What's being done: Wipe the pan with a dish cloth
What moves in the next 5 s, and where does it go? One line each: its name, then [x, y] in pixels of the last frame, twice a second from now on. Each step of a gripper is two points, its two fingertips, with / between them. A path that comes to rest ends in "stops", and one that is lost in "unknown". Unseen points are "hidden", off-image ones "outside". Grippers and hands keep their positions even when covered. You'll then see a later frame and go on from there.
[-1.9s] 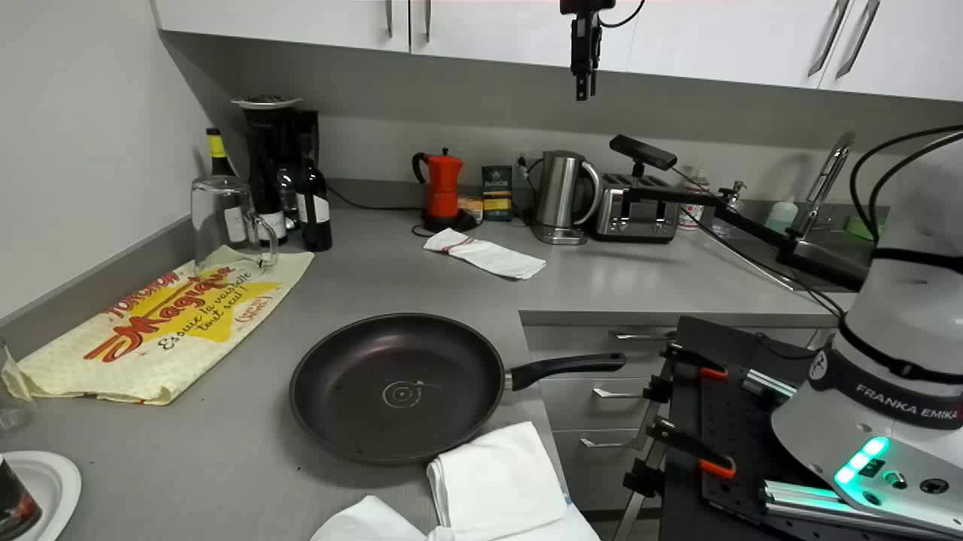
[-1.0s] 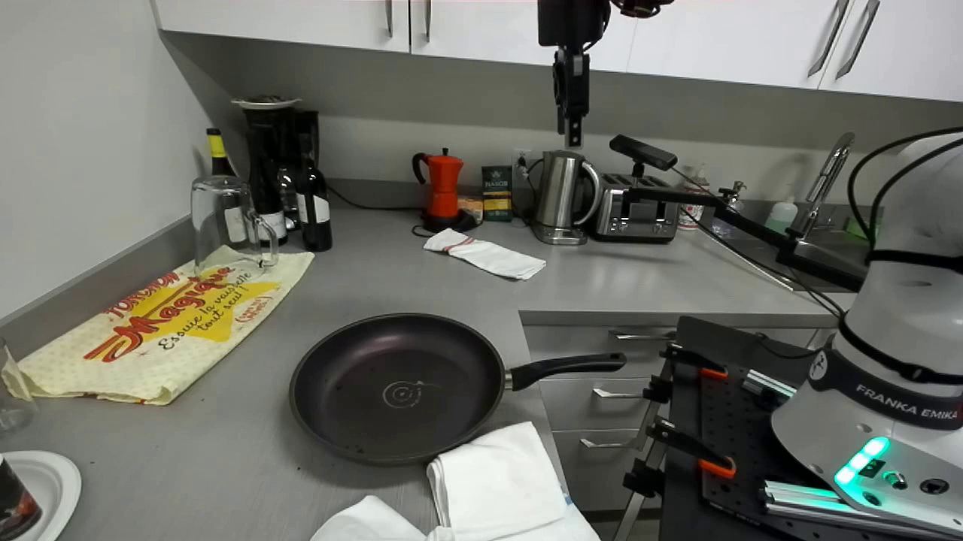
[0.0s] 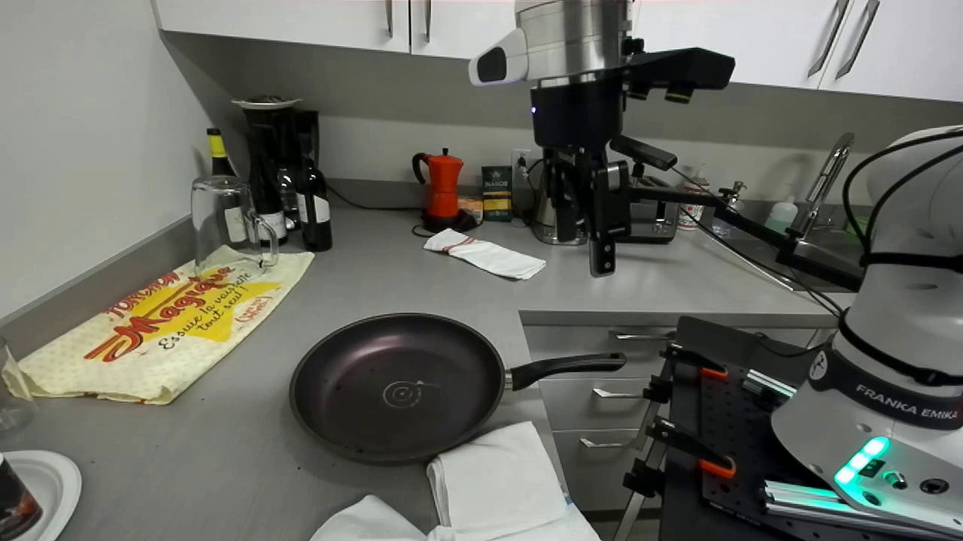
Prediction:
gripper: [565, 240]/[597, 273] [548, 287]/[596, 332] [557, 354]/[659, 441] [517, 440]/outside [482, 481]/outside [478, 477]/outside [471, 433]/[491, 517] [430, 478]/outside [422, 511]/outside [394, 523]/outside outside

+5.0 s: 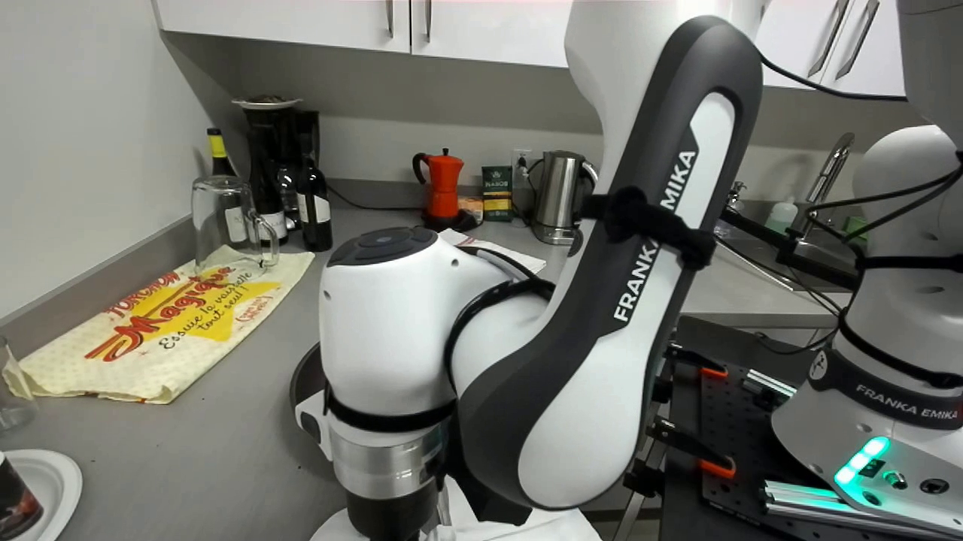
white dish cloth with blue stripes: [373, 529] [345, 527] [318, 525] [287, 516] [324, 400] [394, 336] [407, 341] [397, 341] stops
gripper: outside outside outside [321, 503]/[318, 516] [348, 366]/[344, 373] [413, 313]/[411, 318] [423, 317]/[422, 323] [409, 319]/[408, 325] [408, 316]/[407, 322] [411, 321]/[410, 327] [412, 326]/[412, 332]

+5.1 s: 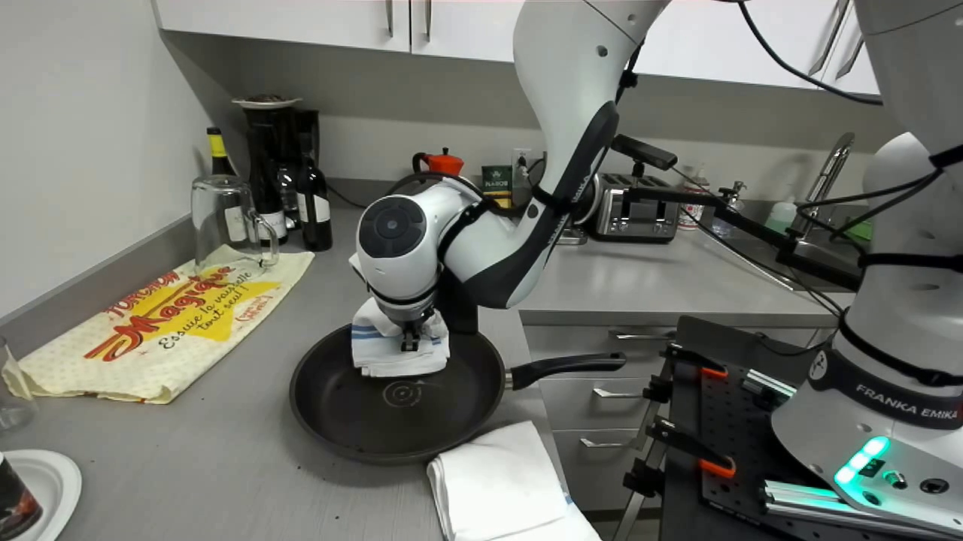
white dish cloth with blue stripes: [400, 337] [402, 346] [397, 360] [385, 396] [381, 416] [379, 432] [375, 444] [340, 453] [316, 460] hidden hidden
gripper: [413, 327]/[412, 333] [418, 340]/[418, 347] [413, 354]/[413, 360] [406, 388]/[404, 394] [404, 420]/[401, 426] [406, 447]/[401, 452] [405, 461]/[400, 466] [362, 428]/[356, 433] [348, 461]/[341, 470] outside outside

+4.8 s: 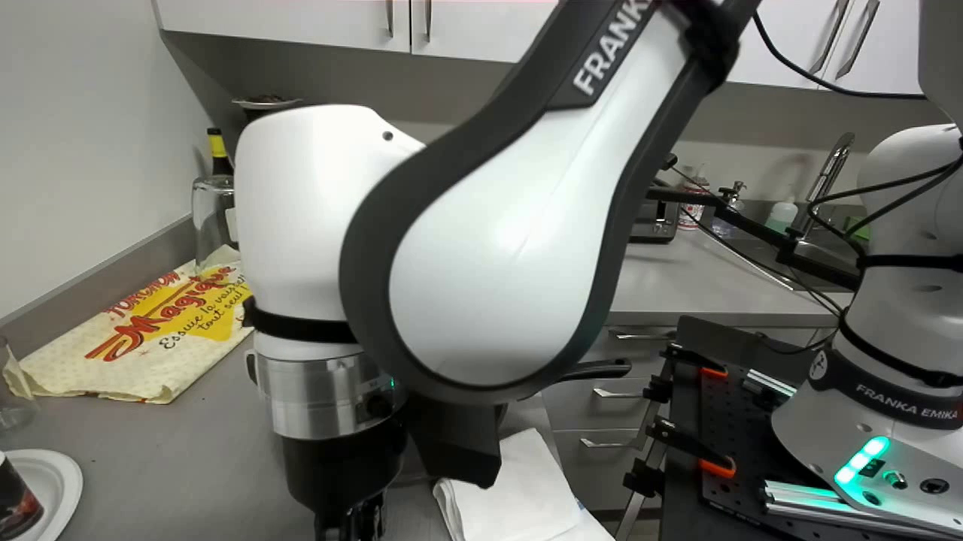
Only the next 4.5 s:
gripper: outside outside outside outside [394, 517]/outside [365, 389]/[347, 467] [407, 314]/[389, 366] [438, 257]/[428, 295] [451, 240]/[446, 276] unknown

